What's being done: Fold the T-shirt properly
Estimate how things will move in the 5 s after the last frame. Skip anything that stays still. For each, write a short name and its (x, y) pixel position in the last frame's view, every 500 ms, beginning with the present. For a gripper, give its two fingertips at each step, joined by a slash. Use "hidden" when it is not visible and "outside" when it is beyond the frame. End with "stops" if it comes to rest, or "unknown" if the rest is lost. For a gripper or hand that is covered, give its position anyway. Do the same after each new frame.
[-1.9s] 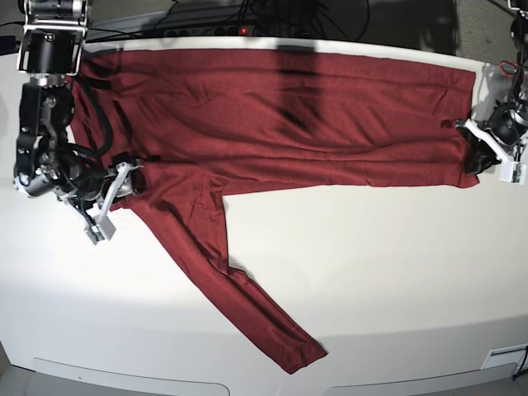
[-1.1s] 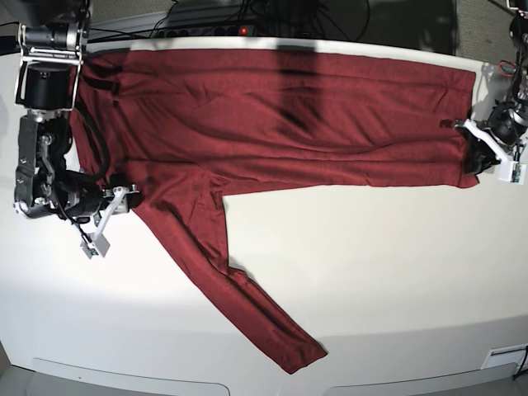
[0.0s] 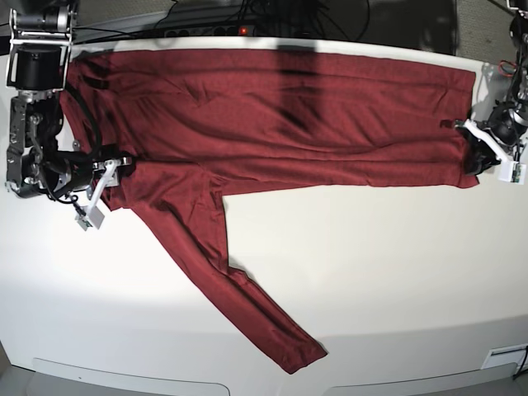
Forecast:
dark red long-sleeved T-shirt: (255, 144) (255, 144) (255, 144) (252, 143) (248, 138) (246, 134) stops
robot's left gripper: (465, 171)/(464, 171) (466, 171)/(465, 171) (466, 172)/(465, 171) (460, 182)/(459, 182) (479, 159)/(478, 159) (486, 146)/(485, 145) (495, 142)/(477, 135) (494, 149)/(477, 143) (495, 155)/(477, 149) (482, 160)/(464, 155) (482, 158)/(464, 152)
robot's right gripper: (135, 177)/(120, 182) (130, 175)/(124, 177) (122, 185)/(121, 185) (107, 185)/(106, 185) (85, 161)/(85, 162) (84, 145)/(83, 145) (86, 149)/(70, 154) (116, 241)/(98, 246) (173, 283)/(154, 289) (177, 257)/(160, 261) (187, 270)/(170, 274)

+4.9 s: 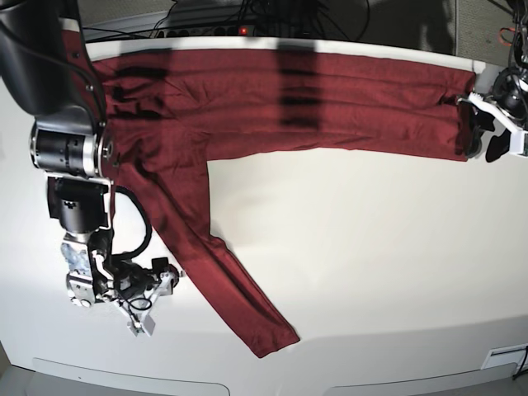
dark red long-sleeved T-shirt: (243, 134) (243, 134) (243, 134) (245, 132) (248, 130) (254, 120) (257, 116) stops
robot's left gripper: (482, 158)/(464, 153) (483, 161)/(464, 156) (483, 161)/(465, 156) (483, 161)/(465, 156) (483, 161)/(465, 156) (483, 161)/(464, 156) (482, 158)/(463, 152) (481, 157)/(463, 152) (481, 161)/(463, 157) (398, 174)/(381, 163) (307, 187)/(288, 173)
robot's right gripper: (183, 282)/(165, 286) (194, 249)/(176, 254) (185, 247)/(184, 247) (200, 266)/(200, 266) (259, 270)/(259, 271) (322, 176)/(322, 176) (373, 133)/(372, 133) (378, 108)/(371, 124) (356, 144)/(347, 162) (216, 200)/(202, 210) (176, 176)/(162, 184)

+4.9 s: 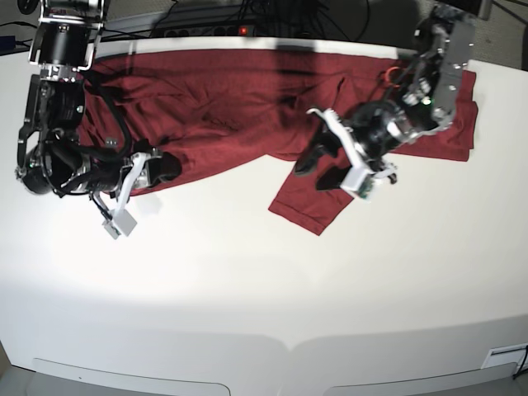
robot's left gripper: (316, 184)/(298, 169) (291, 186)/(272, 173) (287, 197)/(276, 189) (307, 201)/(307, 201) (382, 208)/(382, 208) (448, 156)/(448, 156) (471, 129)/(470, 129) (483, 130)/(462, 131) (492, 140)/(473, 137) (476, 125)/(462, 123) (480, 120)/(470, 121)
robot's right gripper: (177, 183)/(163, 191) (175, 163)/(162, 171) (176, 162)/(162, 170) (175, 162)/(162, 170) (177, 167)/(163, 175) stops

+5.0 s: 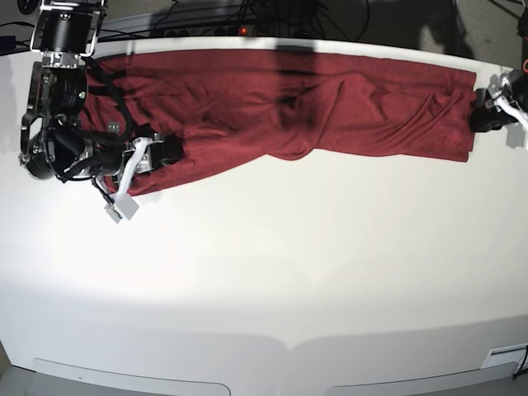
dark red long-sleeved T-shirt: (254, 110) (254, 110) (252, 111) (268, 114) (259, 115) (249, 116) (237, 116) stops
robot's left gripper: (480, 120)/(470, 121) (463, 120)/(454, 121) (440, 110)/(433, 109) (466, 127)/(464, 127) (478, 125)/(476, 125) (402, 139)/(400, 138) (305, 120)/(303, 119) (273, 129)/(258, 122) (261, 126)/(246, 112) (286, 123)/(267, 109) (291, 128)/(270, 115)

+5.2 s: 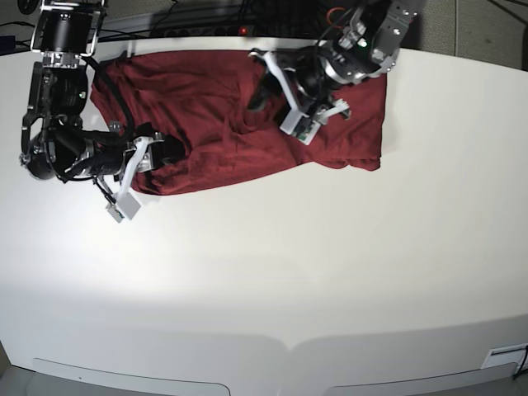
dark red long-sleeved T-shirt: (236, 116) (236, 116) (236, 116) (236, 116) (238, 116) (241, 116) (248, 115) (278, 115) (303, 115) (325, 116) (331, 116)
robot's left gripper: (270, 119)/(249, 105) (256, 173)/(236, 159) (327, 217)/(303, 207) (366, 186)/(344, 179) (366, 182)/(343, 175) (365, 170)/(343, 163) (387, 144)/(366, 136) (414, 131)/(393, 123) (414, 131)/(393, 123) (421, 126)/(401, 117) (414, 123)/(394, 115)
robot's right gripper: (180, 166)/(167, 174) (180, 166)/(166, 174) (129, 153)/(117, 162) (112, 124)/(97, 130) (135, 109)/(120, 117) (159, 104)/(147, 111) (165, 118)/(164, 119) (224, 146)/(223, 147) (316, 154)/(315, 156) (393, 142)/(392, 144) (419, 141)/(418, 142)

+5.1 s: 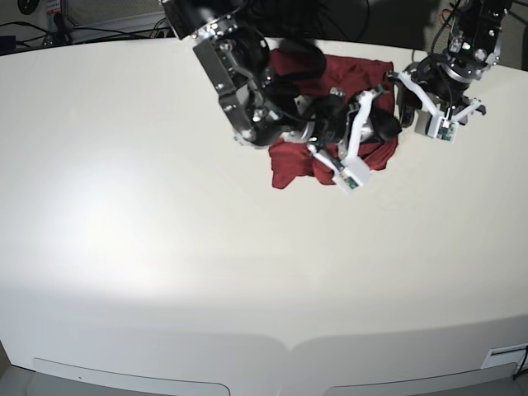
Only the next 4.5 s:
robot's left gripper: (414, 123)/(394, 114) (417, 124)/(397, 114) (452, 135)/(433, 131) (403, 140)/(383, 131) (350, 112)/(328, 97) (340, 127)/(317, 113) (344, 134)/(321, 120) (342, 125)/(325, 114) (334, 123)/(334, 123) (387, 110)/(387, 110)
robot's right gripper: (423, 132)/(422, 133) (459, 130)/(448, 147) (441, 171)/(431, 193) (299, 229)/(284, 245) (244, 210)/(229, 222) stops

